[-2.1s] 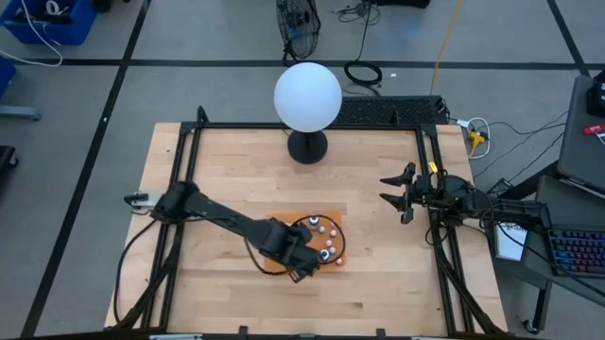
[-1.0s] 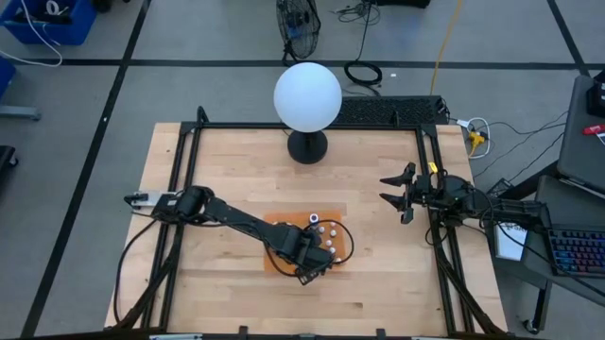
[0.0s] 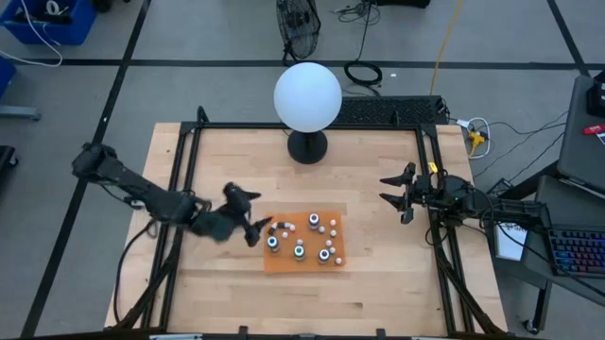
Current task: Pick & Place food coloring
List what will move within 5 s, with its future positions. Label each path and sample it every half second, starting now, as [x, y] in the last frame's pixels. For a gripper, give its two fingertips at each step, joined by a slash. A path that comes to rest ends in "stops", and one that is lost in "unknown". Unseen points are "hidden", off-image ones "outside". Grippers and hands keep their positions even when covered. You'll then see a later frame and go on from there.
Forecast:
robot's left gripper: [263, 193]/[275, 215] [247, 176]/[250, 196] [221, 164]/[221, 185] [226, 169]/[225, 191] [235, 176]/[237, 196] [237, 177]/[240, 197] [239, 181]/[239, 202] [238, 177]/[238, 199] [235, 175]/[235, 196] [236, 175]/[236, 196] [237, 182]/[235, 204]

